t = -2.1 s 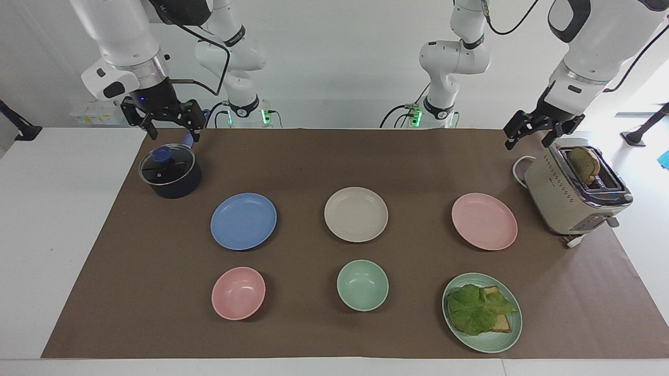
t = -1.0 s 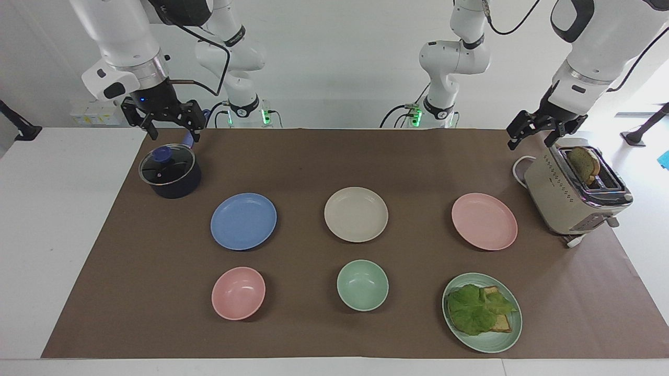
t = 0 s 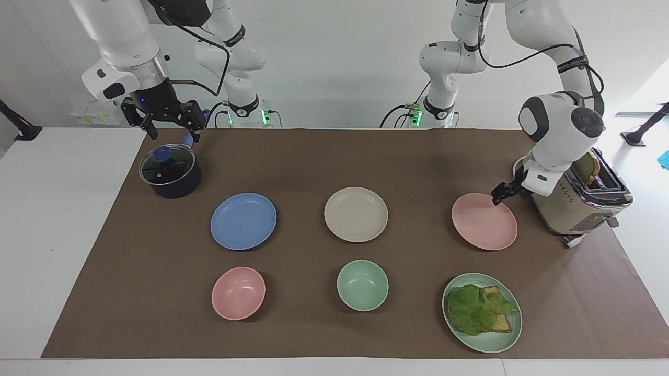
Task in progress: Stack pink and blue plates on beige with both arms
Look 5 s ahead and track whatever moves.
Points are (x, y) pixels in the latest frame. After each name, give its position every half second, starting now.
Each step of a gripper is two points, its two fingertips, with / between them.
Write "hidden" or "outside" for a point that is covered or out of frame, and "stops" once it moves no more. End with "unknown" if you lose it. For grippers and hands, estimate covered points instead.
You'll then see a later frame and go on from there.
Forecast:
pink plate: (484, 221) (484, 221) (484, 219) (466, 213) (411, 209) (372, 214) (360, 216) stops
robot's left gripper: (497, 203)/(522, 197) (501, 213)/(522, 204) (503, 211)/(508, 209) (501, 194)/(502, 193) (430, 190)/(431, 190) (392, 201)/(393, 200) (382, 205)/(391, 201) (412, 198)/(435, 188) (493, 185)/(522, 178) (526, 166)/(561, 163) (529, 157)/(565, 155)
robot's right gripper: (156, 137)/(195, 139) (156, 137)/(195, 139) (157, 143)/(196, 145) (156, 140)/(195, 142) (156, 140)/(196, 142) (156, 140)/(196, 142) (156, 140)/(196, 142) (157, 140)/(196, 142) (162, 161)/(199, 162) (178, 208)/(210, 207) (194, 219)/(222, 218)

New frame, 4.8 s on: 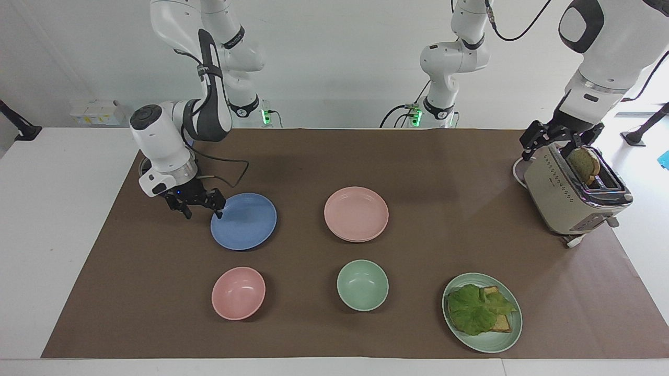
blue plate: (244, 221) (244, 221) (244, 221) (258, 213) (326, 203) (346, 204) (356, 207) stops
robot's right gripper: (190, 217)/(219, 217) (200, 220)/(226, 219) (214, 224)/(220, 223) (226, 213)/(227, 213) (294, 203)/(296, 203) (320, 207)/(321, 207) (326, 210)/(328, 209) (323, 215)/(336, 212) (293, 216)/(322, 211) (292, 216)/(320, 210) (227, 191)/(259, 190)

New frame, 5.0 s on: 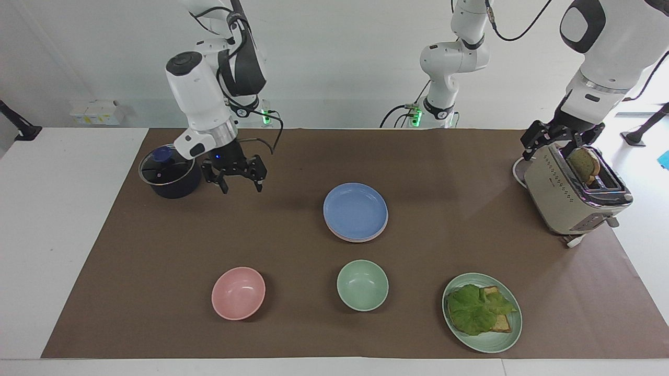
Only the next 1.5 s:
robot's right gripper: (226, 191)/(258, 189) (181, 141)/(217, 143) (167, 133)/(205, 137) (166, 135)/(205, 138)

